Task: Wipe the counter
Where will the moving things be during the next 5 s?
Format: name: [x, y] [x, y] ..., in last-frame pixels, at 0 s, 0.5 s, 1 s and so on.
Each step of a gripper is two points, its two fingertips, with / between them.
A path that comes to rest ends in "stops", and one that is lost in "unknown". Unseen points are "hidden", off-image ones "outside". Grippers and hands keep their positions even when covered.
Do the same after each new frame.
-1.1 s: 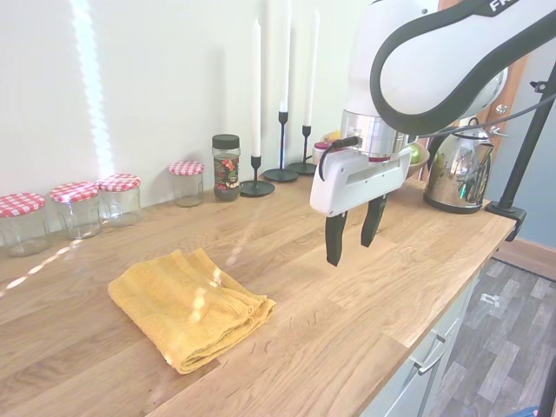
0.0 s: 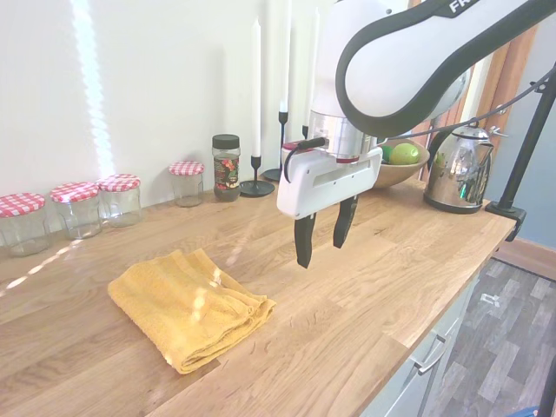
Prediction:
yellow folded towel: [189, 307] [189, 307] [189, 307] [189, 307] [189, 307] [189, 307] [194, 303] [201, 297] [205, 294] [215, 286] [246, 266]
robot gripper: [305, 268]/[338, 248] [251, 280]/[290, 256] [210, 289]/[253, 261] [195, 300]/[239, 270] [186, 312]/[229, 280] [185, 315]/[227, 282] [189, 310]/[223, 283] [197, 304]/[216, 285] [203, 300]/[212, 286] [214, 291]/[222, 279] [245, 271]/[253, 259]

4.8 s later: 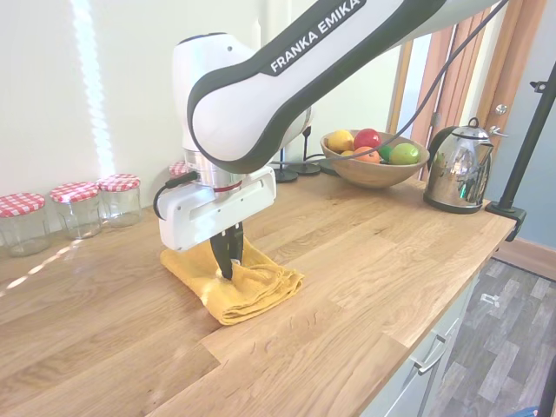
yellow folded towel: [229, 275] [272, 254] [301, 238] [324, 230] [346, 222] [323, 233] [289, 248] [255, 265] [211, 287] [175, 315] [175, 315]
robot gripper: [228, 280]/[236, 268] [270, 258]/[279, 247] [300, 241]/[308, 230] [322, 232]/[331, 222] [344, 222]/[353, 213] [322, 234]/[330, 224] [288, 251]/[296, 241] [253, 269]/[261, 258] [209, 292]/[217, 280] [171, 319]/[179, 305] [171, 319]/[179, 305]

